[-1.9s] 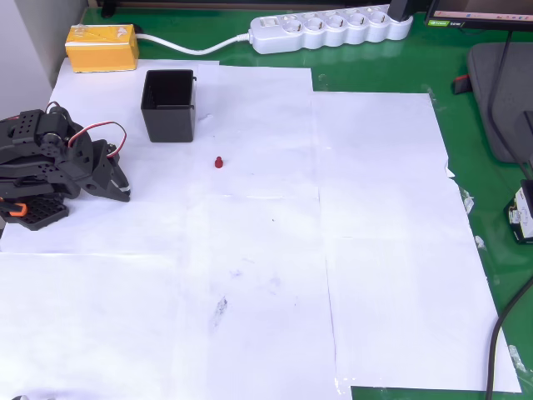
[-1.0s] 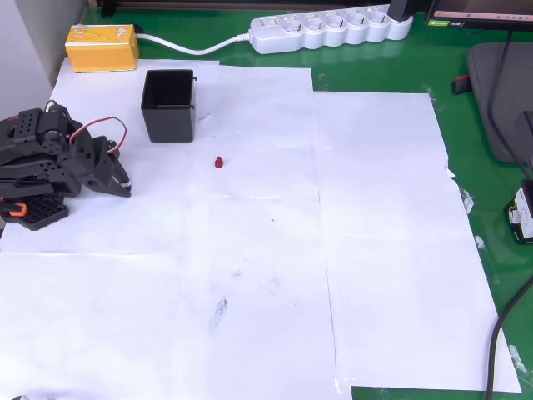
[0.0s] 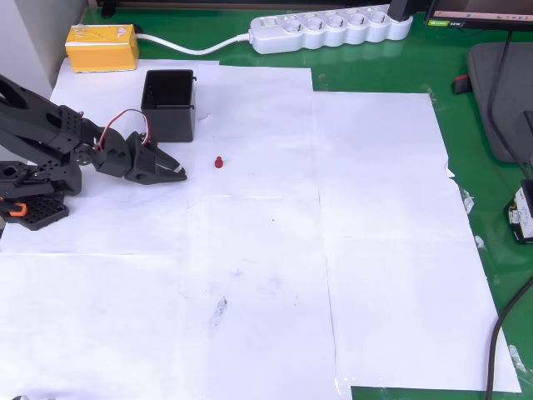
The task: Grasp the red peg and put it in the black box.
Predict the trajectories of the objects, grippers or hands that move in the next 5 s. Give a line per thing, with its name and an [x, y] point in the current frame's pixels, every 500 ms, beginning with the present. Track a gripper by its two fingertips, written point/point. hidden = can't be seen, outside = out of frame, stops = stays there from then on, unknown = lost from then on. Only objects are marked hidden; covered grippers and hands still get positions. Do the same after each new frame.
black robot gripper: [186, 177]/[184, 173] [186, 173]/[185, 168] [189, 170]/[187, 164] [200, 169]/[197, 164] [204, 173]/[196, 151] [210, 173]/[199, 144] [216, 173]/[203, 141] [219, 172]/[206, 139] [220, 170]/[208, 138] stops

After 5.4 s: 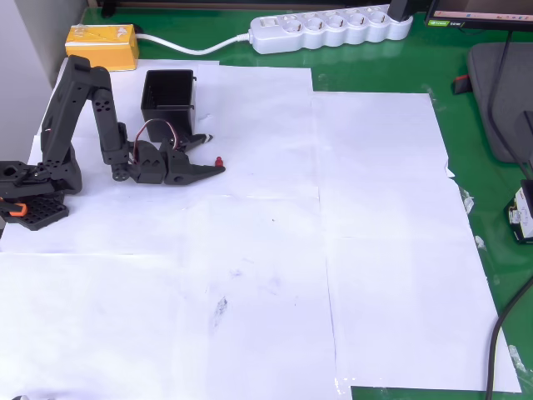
red peg: [219, 162] [219, 162] [220, 163] [221, 163] [199, 127] [178, 91] [167, 84] hidden hidden hidden hidden
black robot gripper: [225, 168]/[212, 137] [225, 168]/[212, 137] [225, 168]/[222, 160] [226, 169]/[222, 160] [201, 135]/[200, 125] [176, 100]/[177, 90] [164, 94]/[166, 83] [164, 94]/[164, 71] [170, 95]/[171, 83] [171, 126]/[172, 119] [133, 188]/[135, 182]

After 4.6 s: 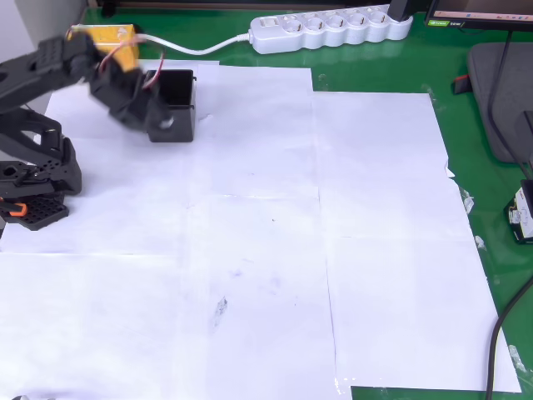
black robot gripper: [171, 133]/[172, 127] [132, 190]/[134, 183] [128, 198]/[130, 192] stops

